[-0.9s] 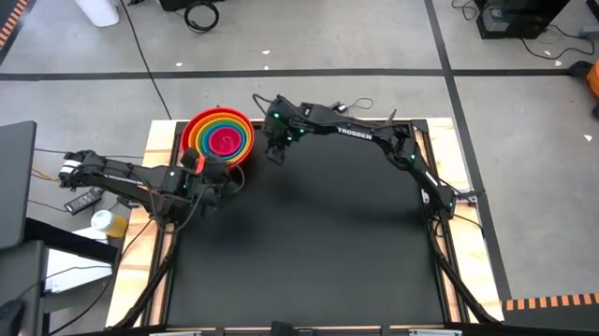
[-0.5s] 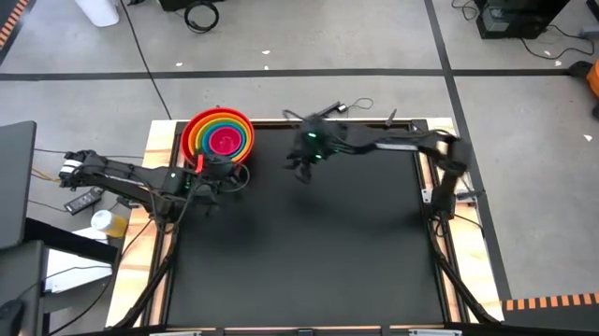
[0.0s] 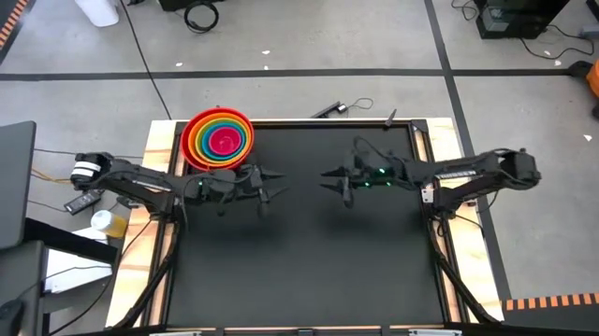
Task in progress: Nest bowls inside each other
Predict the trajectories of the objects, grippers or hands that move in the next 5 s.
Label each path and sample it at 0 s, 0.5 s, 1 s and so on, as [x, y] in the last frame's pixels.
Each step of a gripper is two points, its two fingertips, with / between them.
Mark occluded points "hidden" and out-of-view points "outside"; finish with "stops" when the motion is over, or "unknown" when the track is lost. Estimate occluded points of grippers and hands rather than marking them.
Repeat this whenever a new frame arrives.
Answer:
left gripper: [286, 175]/[288, 188] [259, 161]/[259, 175] [250, 170]/[250, 183] [240, 178]/[241, 190] [234, 181]/[235, 192] [235, 186]/[235, 193] [236, 191]/[236, 193] [236, 185]/[236, 186] stops
right gripper: [319, 174]/[318, 185] [349, 180]/[351, 192] [360, 182]/[361, 194] [370, 184]/[370, 195] [374, 187]/[374, 197] [375, 191]/[375, 196] [375, 194]/[375, 196] stops

